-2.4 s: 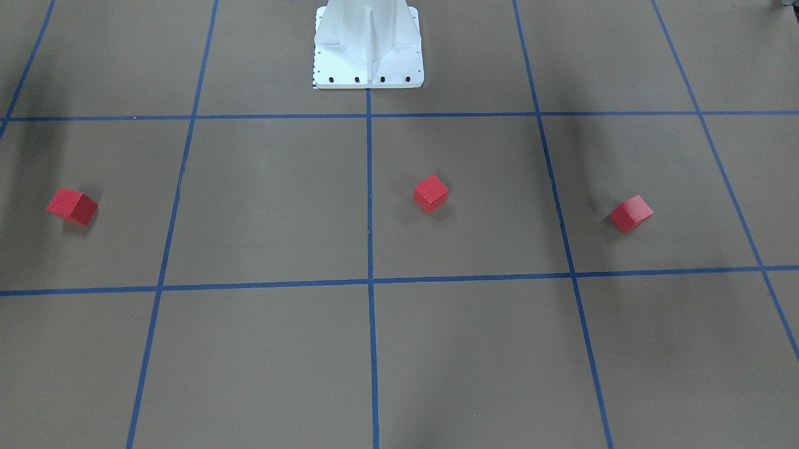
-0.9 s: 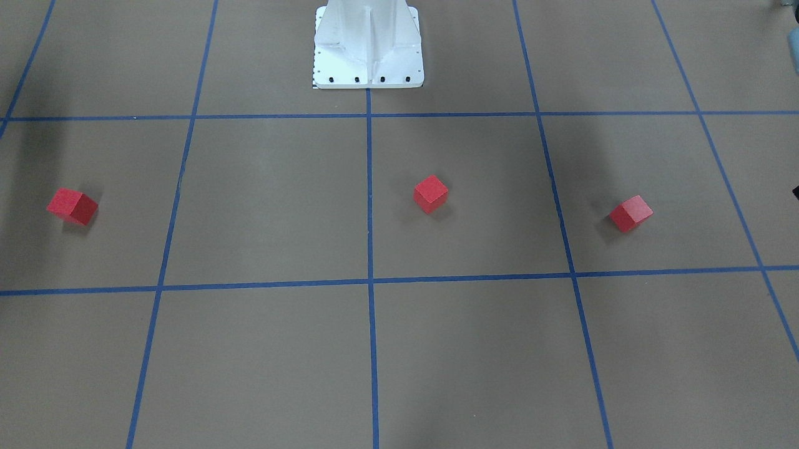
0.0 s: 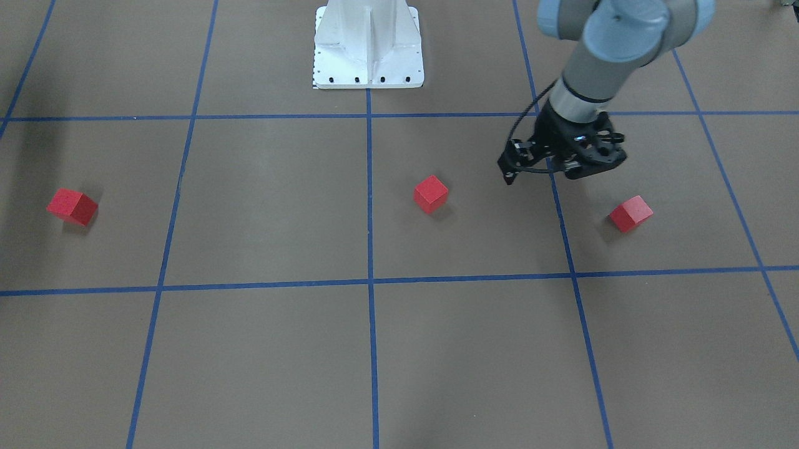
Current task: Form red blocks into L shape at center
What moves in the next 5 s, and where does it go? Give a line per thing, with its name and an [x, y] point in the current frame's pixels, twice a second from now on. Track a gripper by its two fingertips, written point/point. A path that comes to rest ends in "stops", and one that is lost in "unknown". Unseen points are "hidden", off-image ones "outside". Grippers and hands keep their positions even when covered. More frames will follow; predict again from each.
red cube: [431, 193] [431, 193] [431, 193] [431, 193] [431, 193] [431, 194] [432, 194] [426, 197] [414, 200] [402, 204] [389, 210]
robot's left gripper: [549, 170]/[507, 181] [458, 168]/[417, 182] [452, 178]/[412, 192] [450, 178]/[412, 191] [450, 179]/[412, 193] [450, 181]/[413, 195] [446, 184]/[417, 195] [440, 185]/[418, 193] [439, 190]/[414, 194] [417, 199]/[390, 198] [394, 206]/[368, 205]

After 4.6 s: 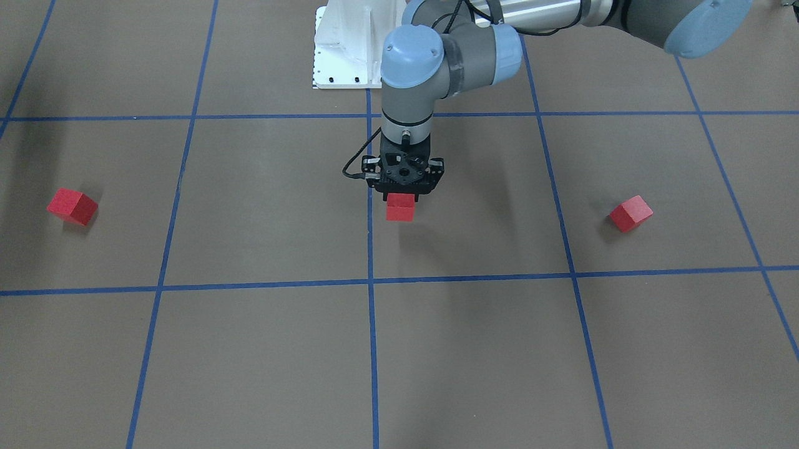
red cube: [401, 205] [388, 211] [376, 216] [373, 219] stops
robot's left gripper: [411, 200]/[384, 199] [393, 207]/[367, 206] [389, 212]/[364, 211] [385, 218]/[360, 217] [383, 218]/[358, 218] [389, 213]/[346, 215] [399, 221]/[351, 226] [461, 243]/[405, 251] [540, 250]/[480, 263] [568, 253]/[508, 266] [569, 253]/[510, 266]
robot's right gripper: outside outside outside outside outside outside outside outside [14, 217]/outside [48, 214]/outside [68, 211]/[22, 211]

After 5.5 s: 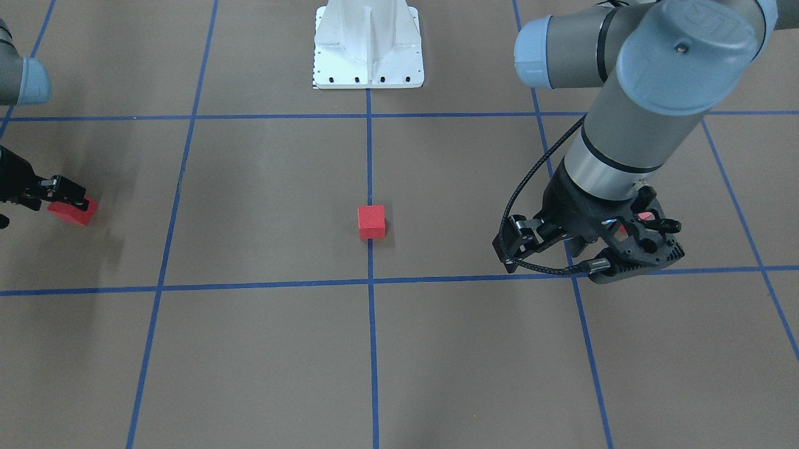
red cube: [72, 207] [72, 207] [72, 207] [74, 207] [79, 206] [84, 205] [119, 215] [159, 227] [213, 225] [284, 206] [338, 186]
robot's left gripper: [569, 253]/[510, 266] [569, 253]/[510, 266] [567, 251]/[508, 264] [568, 249]/[509, 262] [572, 248]/[514, 260] [573, 247]/[514, 260] [574, 247]/[516, 260] [577, 248]/[520, 260] [609, 248]/[553, 257] [624, 249]/[568, 258] [628, 251]/[572, 260]
robot's right gripper: [85, 207]/[40, 207] [88, 207]/[45, 206] [86, 206]/[43, 204] [93, 210]/[54, 208] [97, 213]/[70, 210] [97, 210]/[72, 208] [122, 224]/[95, 225] [192, 235]/[163, 236] [267, 254]/[236, 257] [316, 242]/[286, 245] [359, 186]/[331, 187]

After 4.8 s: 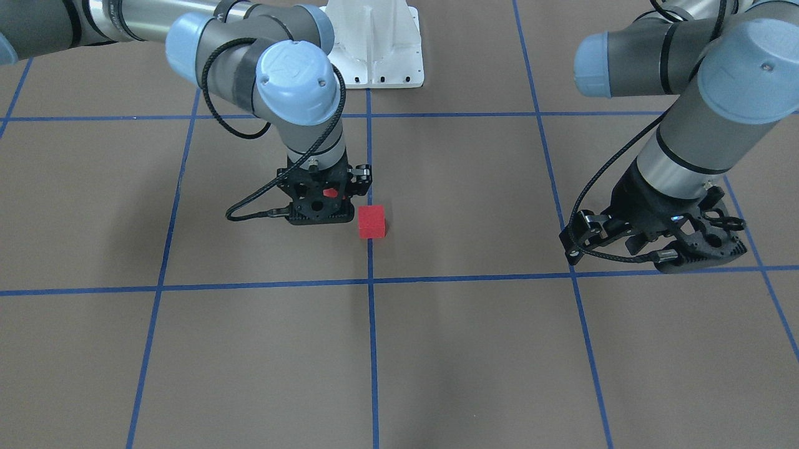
red cube: [332, 193] [352, 171] [369, 152] [369, 161] [368, 170] [368, 181] [368, 189] stops
robot's right gripper: [348, 200]/[319, 202] [374, 165]/[348, 166] [381, 160]/[356, 162] [384, 167]/[360, 169] [377, 178]/[352, 179] [382, 188]/[358, 190] [381, 196]/[356, 196] stops

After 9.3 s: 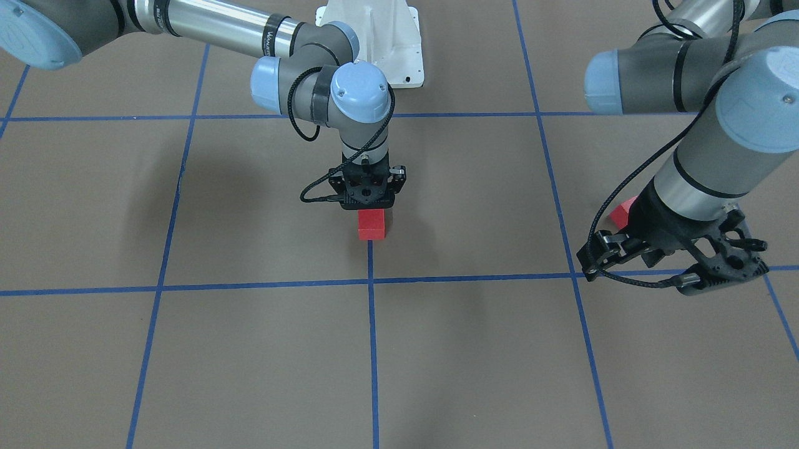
robot's left gripper: [644, 263]/[589, 275] [644, 263]/[589, 275] [644, 263]/[589, 275] [644, 263]/[589, 275] [644, 263]/[589, 275] [647, 263]/[591, 274] [667, 251]/[613, 257] [700, 222]/[653, 228] [698, 203]/[658, 214] [663, 202]/[625, 214] [659, 203]/[622, 215]
robot's right gripper: [381, 202]/[357, 203] [381, 202]/[357, 203] [381, 203]/[356, 204] [386, 203]/[352, 204] [388, 203]/[350, 204] [385, 204]/[340, 205] [362, 203]/[311, 201] [279, 222]/[221, 223] [222, 234]/[160, 239] stops

